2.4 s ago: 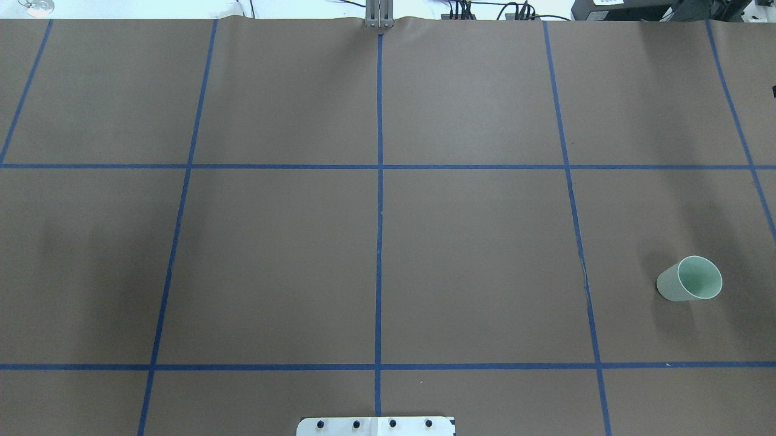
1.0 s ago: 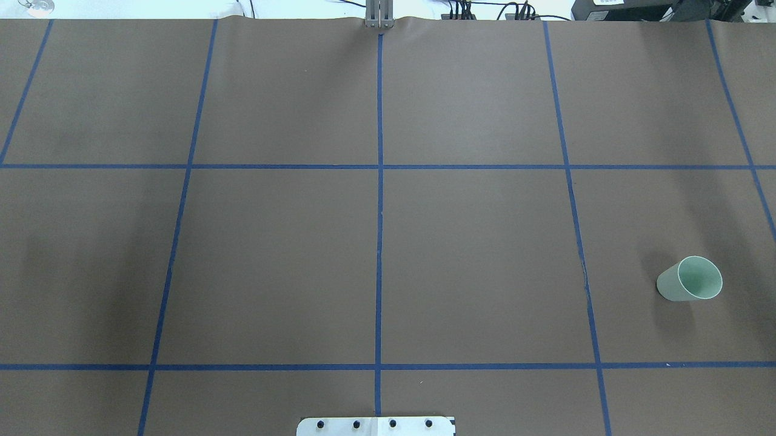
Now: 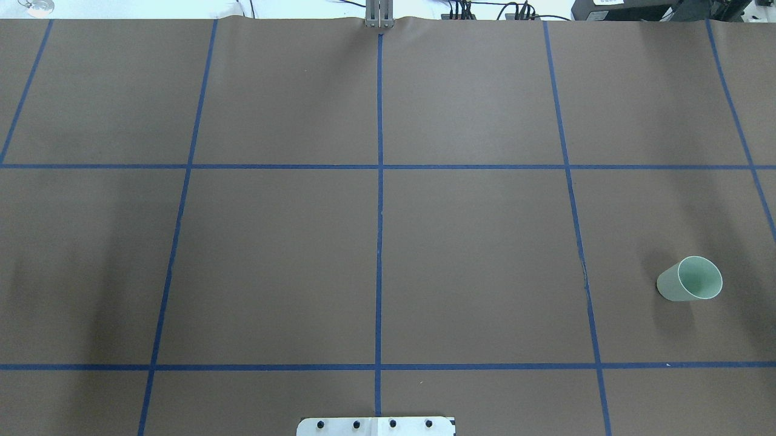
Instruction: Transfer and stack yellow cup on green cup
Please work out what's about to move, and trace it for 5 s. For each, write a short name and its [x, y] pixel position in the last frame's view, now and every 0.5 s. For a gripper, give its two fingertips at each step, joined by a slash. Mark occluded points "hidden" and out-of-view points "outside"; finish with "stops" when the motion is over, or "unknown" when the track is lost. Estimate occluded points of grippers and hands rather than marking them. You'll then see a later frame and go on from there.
robot's left gripper: outside outside/[14, 200] outside outside outside outside outside outside outside outside outside
robot's right gripper: outside outside [766, 141]/outside [750, 149]/outside [739, 152]/outside [737, 154]/outside [736, 157]/outside [733, 159]/[773, 159] [729, 159]/[769, 160] [722, 158]/[763, 159] [717, 156]/[758, 158]

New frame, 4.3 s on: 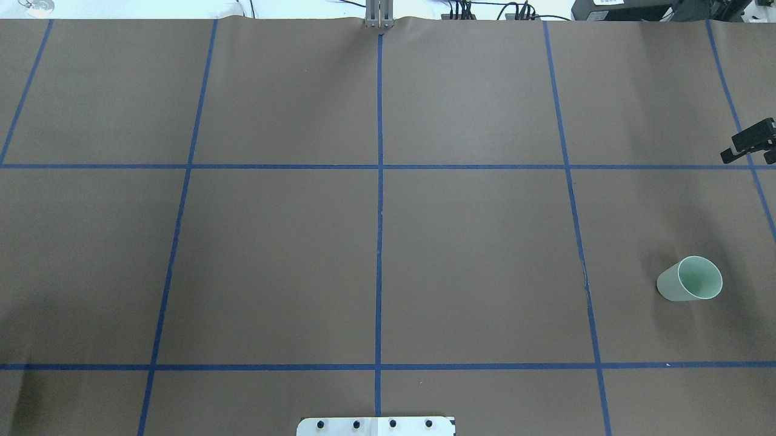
robot's right gripper: [725, 159]/[765, 159] [718, 157]/[759, 158] [717, 156]/[757, 158] [717, 156]/[758, 158] [717, 156]/[758, 158] [717, 157]/[758, 159] [715, 155]/[757, 159] [709, 150]/[750, 155] [702, 150]/[743, 156] [689, 144]/[729, 150] [675, 125]/[715, 132]

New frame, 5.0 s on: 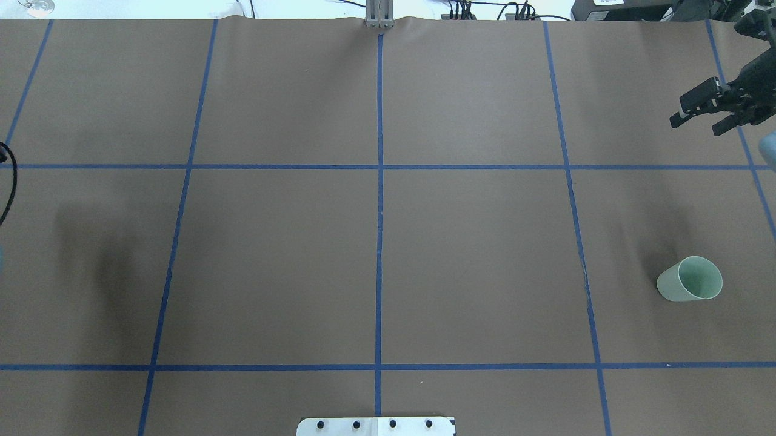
yellow cup: hidden [141, 119] [249, 136] [349, 167] [383, 194] [393, 208] [400, 211] [402, 210] stops
robot's left gripper: outside [120, 121]/[156, 120] [262, 135]/[293, 145] [344, 165]/[369, 185] [384, 191]/[405, 217] [391, 202]/[411, 228] [397, 203]/[417, 230] [401, 202]/[421, 229] [402, 201]/[422, 229] [405, 204]/[425, 231] [407, 207]/[427, 234]
robot's right gripper: [674, 125]/[714, 132] [652, 104]/[692, 111] [610, 92]/[649, 97] [536, 105]/[576, 110] [481, 134]/[523, 137] [434, 161]/[478, 160] [419, 171]/[460, 168] [413, 188]/[450, 183] [413, 198]/[447, 194] [416, 209]/[444, 205] [421, 213]/[436, 210]

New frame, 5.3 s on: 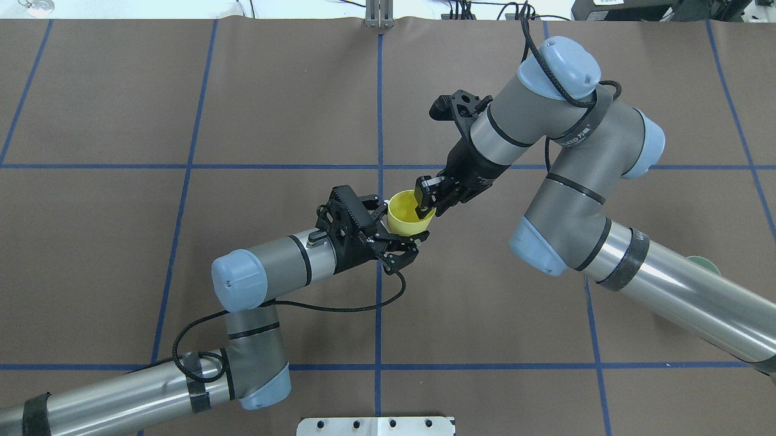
yellow cup: [409, 214] [414, 214] [434, 213] [526, 186] [618, 159] [650, 185] [678, 215] [707, 244] [717, 261] [716, 267] [708, 272]
robot's left gripper: [409, 207]/[429, 234] [412, 205]/[433, 234] [410, 200]/[439, 238] [411, 199]/[439, 238] [403, 189]/[435, 225] [395, 184]/[430, 216] [390, 178]/[425, 209] stops
robot's right gripper: [421, 213]/[435, 211] [426, 216]/[430, 215] [442, 216]/[444, 216] [488, 183]/[489, 183] [628, 157]/[630, 157] [732, 214]/[734, 215] [730, 240]/[732, 240] [730, 253]/[732, 253] [739, 265]/[741, 266] [738, 272]/[740, 272] [737, 274]/[742, 275]

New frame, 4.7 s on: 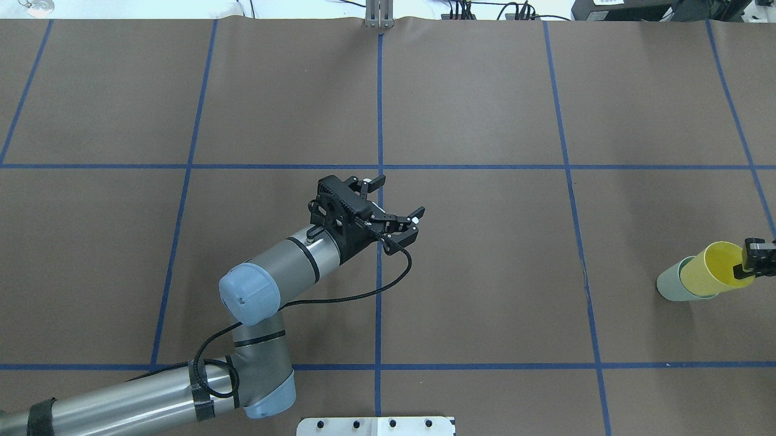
yellow cup: [715, 269] [700, 276] stops
robot's left gripper: [388, 180]/[424, 210] [388, 180]/[424, 210] [354, 144]/[392, 169] [283, 97]/[324, 113] [182, 61]/[227, 73] [86, 63]/[128, 71] outside outside outside outside outside
robot's right gripper: [737, 273]/[740, 274] [737, 274]/[744, 276] [712, 256]/[748, 264] [667, 189]/[714, 198] [648, 134]/[693, 144] [669, 101]/[714, 111] [726, 90]/[772, 99] [766, 94]/outside [775, 100]/outside outside outside

